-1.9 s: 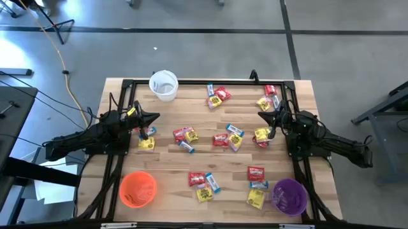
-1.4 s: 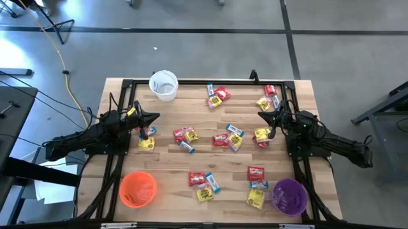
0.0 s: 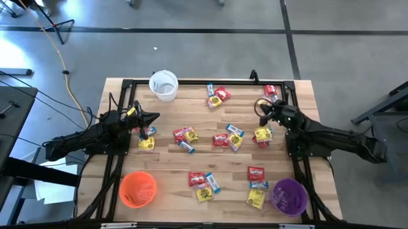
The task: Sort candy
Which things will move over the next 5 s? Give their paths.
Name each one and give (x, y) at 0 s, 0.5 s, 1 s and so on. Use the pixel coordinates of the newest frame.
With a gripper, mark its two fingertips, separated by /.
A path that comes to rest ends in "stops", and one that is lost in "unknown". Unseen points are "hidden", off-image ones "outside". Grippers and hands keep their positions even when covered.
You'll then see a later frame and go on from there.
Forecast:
yellow candy packet: (265, 104) hidden hidden hidden hidden hidden hidden hidden (281, 200) stops
robot's right gripper: (261, 104)/(261, 104) (259, 101)/(263, 99) (261, 107)/(265, 104) (263, 104)/(264, 104) (258, 128)/(258, 128) (278, 179)/(278, 179) (288, 198)/(288, 198) (282, 201)/(285, 199) (287, 198)/(289, 197) (247, 151)/(247, 151) (226, 106)/(226, 106)

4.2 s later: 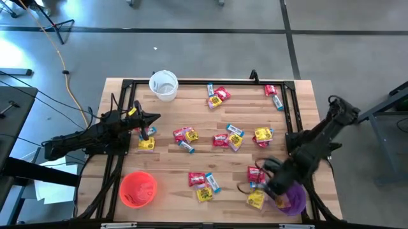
red candy packet: (222, 94) (222, 94) (222, 94) (222, 94) (221, 94) (218, 95) (215, 98) (206, 98) (189, 111) (181, 120) (181, 121)
yellow candy packet: (214, 102) (214, 102) (214, 102) (214, 102) (214, 102) (212, 104) (212, 106) (208, 111) stops
robot's left gripper: (161, 115)/(161, 115) (163, 118)/(163, 118) (164, 119)/(164, 119) (164, 119)/(164, 119) (164, 118)/(164, 118) (164, 119)/(164, 119) (164, 119)/(164, 119) (163, 115)/(164, 118) (165, 112)/(167, 118) (170, 114)/(171, 120) (175, 117)/(175, 124)
robot's right gripper: (274, 182)/(274, 181) (228, 135)/(228, 135) (228, 97)/(229, 97) (223, 96)/(228, 92) (226, 99)/(230, 95) (227, 100)/(227, 99) (224, 100)/(224, 100) (215, 99)/(215, 99) (197, 108)/(197, 108) (189, 116)/(189, 116) (188, 116)/(188, 116)

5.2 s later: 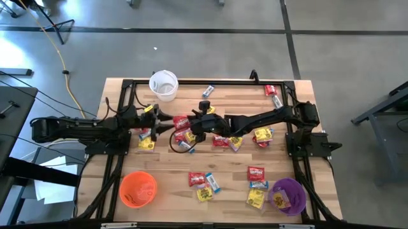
red candy packet: (182, 122) (180, 120) (179, 121) (179, 119) (176, 105) (170, 84) (168, 80) (166, 86) (166, 89) stops
robot's left gripper: (175, 119)/(175, 126) (175, 119)/(175, 126) (178, 118)/(178, 123) (179, 119)/(179, 119) (180, 110)/(180, 110) (166, 83)/(166, 83) (164, 81)/(164, 81) (163, 81)/(164, 83) (163, 92)/(164, 97) (155, 122)/(155, 124) (151, 126)/(153, 132)
robot's right gripper: (188, 116)/(188, 116) (188, 115)/(188, 115) (186, 116)/(186, 116) (187, 114)/(187, 114) (195, 112)/(196, 106) (211, 116)/(211, 115) (214, 120)/(214, 120) (213, 121)/(213, 121) (213, 122)/(213, 122) (212, 124)/(212, 124) (211, 126)/(211, 126)

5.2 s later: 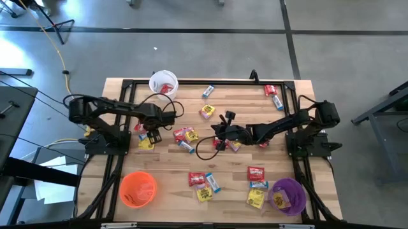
blue candy bar: (147, 133) (146, 132) (149, 129) hidden hidden hidden hidden (145, 187) stops
robot's left gripper: (149, 125)/(151, 132) (149, 128)/(150, 132) (160, 128)/(161, 128) (146, 160)/(146, 160) (143, 184)/(143, 184) (143, 181)/(143, 182) (140, 181)/(140, 185) (145, 176)/(144, 180) (167, 139)/(167, 143) (158, 105)/(160, 107) (156, 96)/(159, 98)

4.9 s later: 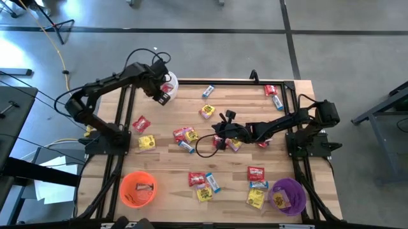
red candy packet: (221, 140) (221, 140) (221, 140) (221, 140) (221, 140) (221, 140) (219, 140) (213, 138) (200, 133) (198, 133) (196, 130)
robot's left gripper: (156, 96)/(159, 98) (159, 97)/(161, 99) (161, 95)/(161, 95) (159, 94)/(159, 94) (161, 95)/(161, 95) (177, 101)/(177, 101) (181, 107)/(181, 107) (186, 123)/(186, 123) (192, 129)/(193, 132) (195, 132)/(196, 138) (196, 127)/(197, 132)
robot's right gripper: (212, 126)/(212, 126) (213, 120)/(213, 120) (218, 115)/(218, 115) (219, 115)/(219, 114) (221, 112)/(223, 107) (220, 136)/(221, 130) (219, 140)/(220, 135) (211, 134)/(211, 133) (201, 130)/(201, 129) stops

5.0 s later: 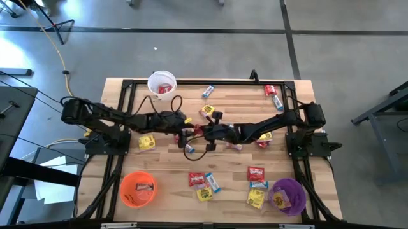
red candy packet: (196, 130) (193, 125) (188, 115) (170, 81) (164, 79) (164, 83) (165, 87) stops
robot's left gripper: (195, 127)/(197, 132) (196, 128)/(196, 129) (187, 114)/(187, 115) (163, 79)/(163, 79) (159, 80)/(159, 80) (160, 80)/(161, 82) (163, 77)/(165, 81) (172, 91)/(174, 96) (177, 116)/(177, 121) (175, 121)/(176, 127) (175, 126)/(175, 132)
robot's right gripper: (200, 127)/(200, 127) (199, 128)/(199, 127) (203, 126)/(205, 120) (206, 126)/(206, 126) (206, 128)/(206, 128) (204, 131)/(204, 131) (202, 134)/(202, 132) (197, 139)/(200, 131) (193, 140)/(195, 132) (195, 135)/(195, 134) (200, 139)/(201, 139)

